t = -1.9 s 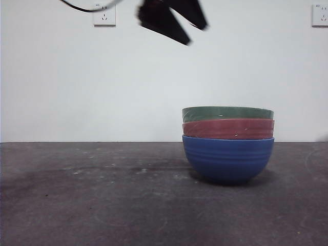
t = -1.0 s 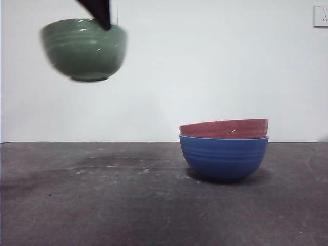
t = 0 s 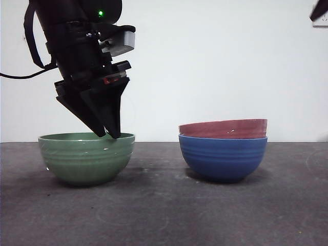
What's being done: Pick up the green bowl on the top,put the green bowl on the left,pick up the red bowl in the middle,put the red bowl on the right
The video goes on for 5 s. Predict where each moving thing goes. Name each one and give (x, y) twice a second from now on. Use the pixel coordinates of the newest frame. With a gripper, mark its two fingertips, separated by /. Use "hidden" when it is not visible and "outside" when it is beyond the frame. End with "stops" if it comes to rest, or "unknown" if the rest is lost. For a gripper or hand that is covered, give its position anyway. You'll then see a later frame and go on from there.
red bowl: (223, 144) (223, 144) (223, 144) (224, 135) (225, 94) (203, 97) (170, 158) (168, 171) stops
left gripper: (101, 137)/(117, 138) (77, 50)/(100, 42) outside outside outside outside outside outside outside outside outside
right gripper: (311, 20)/(327, 37) (244, 35)/(267, 50) (207, 116)/(223, 115) (207, 120)/(212, 118) (197, 72)/(202, 69) (165, 73)/(170, 69) (126, 145)/(132, 140) (146, 30)/(168, 34) outside outside outside

